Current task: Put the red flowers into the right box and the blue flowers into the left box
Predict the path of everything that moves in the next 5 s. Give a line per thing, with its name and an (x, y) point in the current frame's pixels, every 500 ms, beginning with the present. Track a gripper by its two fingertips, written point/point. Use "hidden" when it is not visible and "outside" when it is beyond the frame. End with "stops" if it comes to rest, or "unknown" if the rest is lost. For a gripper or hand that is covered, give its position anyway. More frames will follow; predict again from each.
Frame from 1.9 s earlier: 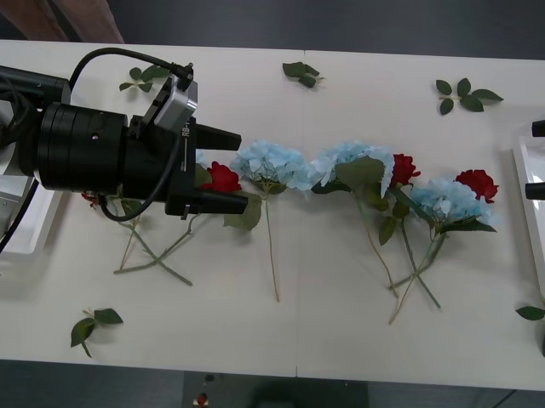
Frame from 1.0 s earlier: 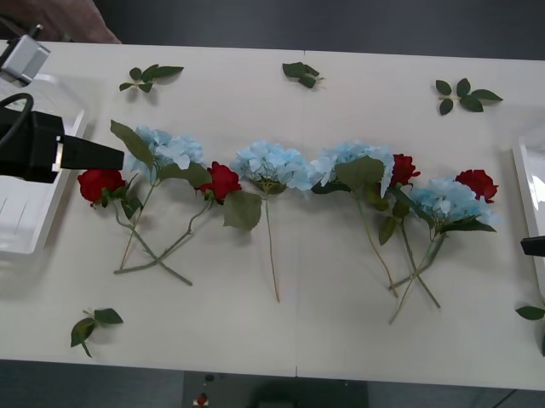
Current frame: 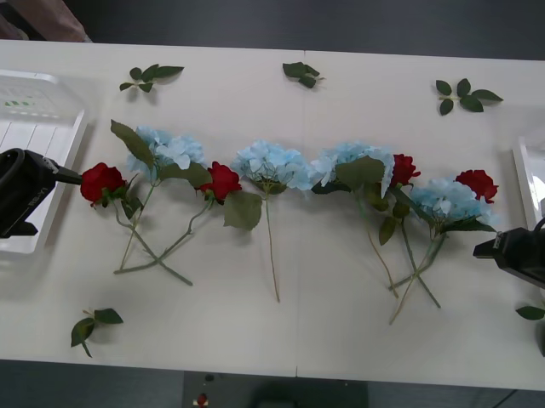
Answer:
red rose: (124, 213) (124, 213) (124, 213) (124, 213) (125, 215) (126, 217) (123, 223) (113, 217) (98, 162) (123, 115) (177, 91)
red rose: (404, 214) (404, 214) (404, 214) (404, 214) (404, 214) (404, 214) (404, 214) (407, 214) (411, 209) (414, 206) (417, 206)
red rose: (455, 218) (455, 218) (455, 218) (454, 218) (454, 218) (454, 218) (456, 221) (461, 225) (475, 215) hidden hidden
blue hydrangea: (443, 224) (442, 223) (437, 218) (437, 216) (437, 216) (437, 216) (437, 216) (437, 216) (442, 209) (447, 206) (450, 209)
left gripper: (83, 178)/(80, 183) (90, 195)/(86, 199) (104, 185)/(92, 201) (125, 195)/(104, 214) (129, 202)/(109, 220) (134, 210)/(114, 226) (130, 219)/(119, 229) (117, 213)/(112, 218) (102, 163)/(98, 167) (128, 122)/(124, 126) (181, 103)/(178, 108)
right gripper: (473, 251)/(478, 255) (455, 241)/(465, 245) (442, 224)/(456, 231) (436, 221)/(456, 231) (435, 225)/(455, 234) (435, 229)/(455, 236) (442, 233)/(455, 238) (451, 235)/(456, 237) (466, 226)/(471, 228) outside outside

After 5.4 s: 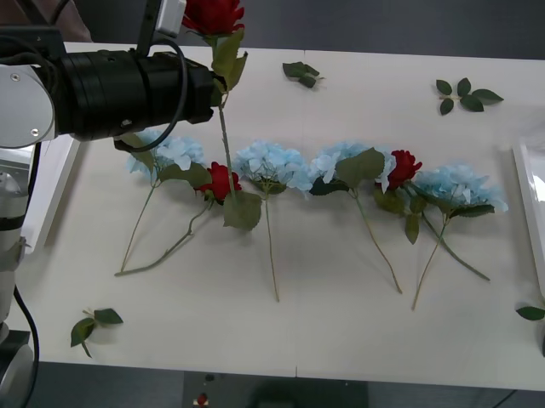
red rose: (221, 72) (298, 59) (368, 49) (404, 49) (402, 48) (400, 48) (400, 48) (400, 48) (400, 48) (396, 50) (395, 54)
left gripper: (224, 88)/(221, 93) (299, 65)/(296, 69) (367, 45)/(365, 49) (400, 39)/(398, 44) (395, 37)/(393, 43) (393, 37)/(391, 43) (393, 37)/(391, 43) (393, 37)/(391, 43) (394, 37)/(392, 42) (411, 21)/(385, 48) (426, 8)/(380, 53)
right gripper: outside outside outside outside outside outside (490, 90)/(496, 97) (431, 82)/(427, 98) (408, 90)/(404, 101) (402, 94)/(401, 102) (400, 100)/(402, 105)

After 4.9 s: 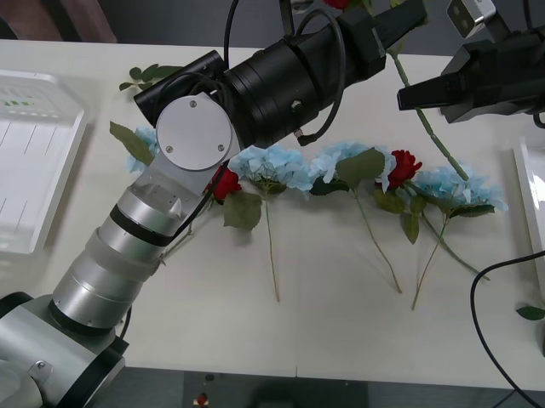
red rose: (393, 53) (442, 56) (514, 65) hidden hidden hidden hidden hidden hidden hidden hidden
blue hydrangea: (159, 178) (159, 178) (159, 178) (159, 178) (159, 178) (159, 178) (158, 173) (156, 161) (153, 149) (70, 104) hidden
left gripper: (424, 8)/(380, 53) (410, 20)/(365, 62) (311, 57)/(280, 79) (198, 125)/(183, 131) (141, 186)/(135, 189) (146, 202)/(136, 205) (155, 193)/(140, 196) (150, 178)/(140, 181) (145, 162)/(139, 165) outside outside
right gripper: (398, 98)/(399, 103) (452, 104)/(454, 109) outside outside outside outside outside outside (529, 185)/(531, 191) (483, 197)/(487, 205) (433, 215)/(446, 218)

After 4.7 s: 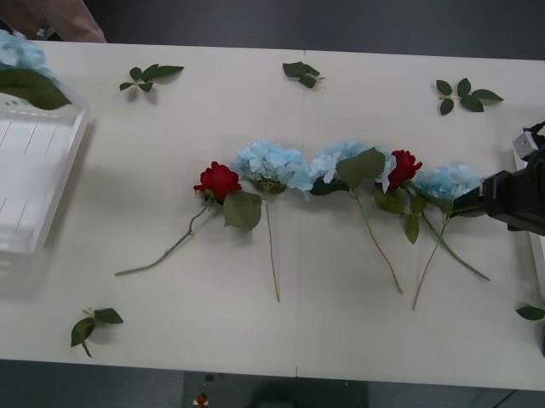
blue hydrangea: (15, 78) hidden (17, 133) (17, 137) stops
blue hydrangea: (453, 212) (453, 212) (453, 212) (453, 212) (453, 210) (453, 208) (452, 206) (447, 159) (431, 104) (400, 55) (408, 74)
left gripper: outside outside outside (37, 51)/(2, 68) (84, 90)/(53, 104) (142, 139)/(116, 149) (200, 188)/(180, 193) (214, 212)/(191, 209) (213, 221)/(190, 214) (205, 220)/(192, 215) (200, 215)/(192, 212)
right gripper: (452, 205)/(457, 213) (421, 222)/(439, 222) (422, 227)/(445, 228) (418, 235)/(445, 235) (426, 235)/(447, 235) (436, 233)/(450, 233) (447, 230)/(453, 232) (446, 196)/(449, 199) (427, 154)/(429, 159) (387, 113)/(387, 118) (397, 132)/(398, 137)

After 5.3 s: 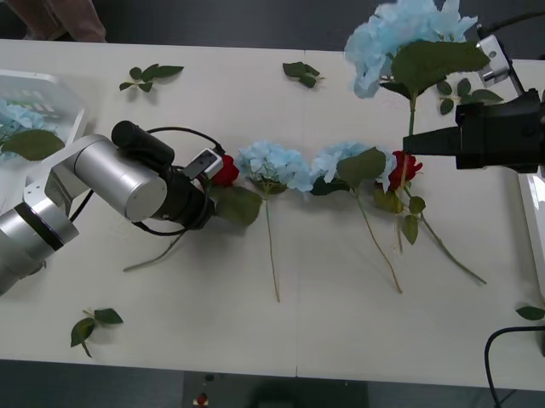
red rose: (197, 204) (215, 155) (279, 116) (344, 78) (401, 45) (427, 38) (428, 39) (428, 39) (449, 47) (484, 61) (519, 75)
blue hydrangea: (412, 85) (453, 143) (452, 164) (451, 185) (450, 202) stops
left gripper: (198, 212)/(192, 211) (216, 167)/(212, 168) (279, 113)/(275, 115) (342, 59)/(338, 62) (397, 13)/(393, 17) (422, 3)/(418, 7) (422, 3)/(418, 7) (422, 3)/(418, 7) (415, 2)/(407, 6) (404, 1)/(389, 5) (393, 0)/(371, 4)
right gripper: (403, 143)/(404, 148) (449, 183)/(451, 187) (439, 166)/(450, 176) (430, 150)/(448, 165) (423, 128)/(444, 147) (427, 83)/(430, 105) (428, 77)/(430, 91) (429, 80)/(429, 87) (454, 92)/(454, 98) (494, 112)/(494, 118) (535, 131)/(535, 137)

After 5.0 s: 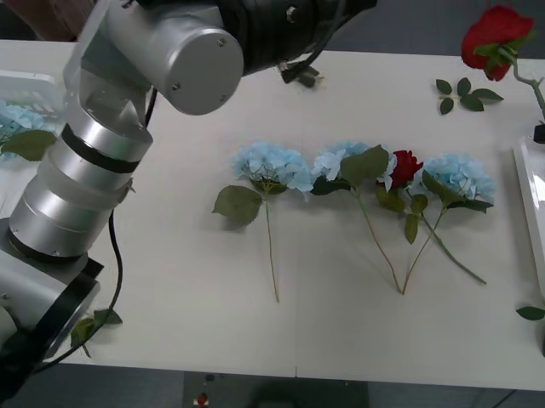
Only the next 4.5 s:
red rose: (519, 75) hidden hidden hidden (542, 165) (542, 165) (542, 165) hidden (542, 165) (542, 165)
blue hydrangea: (267, 196) (267, 196) (267, 196) (267, 196) (267, 196) (267, 196) (267, 196) (267, 197) (265, 202) (252, 172)
blue hydrangea: (450, 202) (450, 202) (450, 202) (450, 202) (450, 202) (450, 202) (445, 203) (437, 203) stops
left gripper: (393, 0)/(371, 4) (304, 64)/(282, 70) (246, 172)/(223, 179) (260, 181)/(239, 186) (291, 185)/(266, 191) (294, 200)/(263, 199) (288, 208)/(258, 205) (276, 210)/(256, 207) (265, 214)/(257, 212) (248, 183)/(243, 181)
right gripper: (535, 131)/(535, 137) outside outside outside outside (511, 201)/(517, 206) (450, 204)/(464, 209) (427, 210)/(447, 215) (418, 218)/(443, 223) (417, 222)/(442, 227)

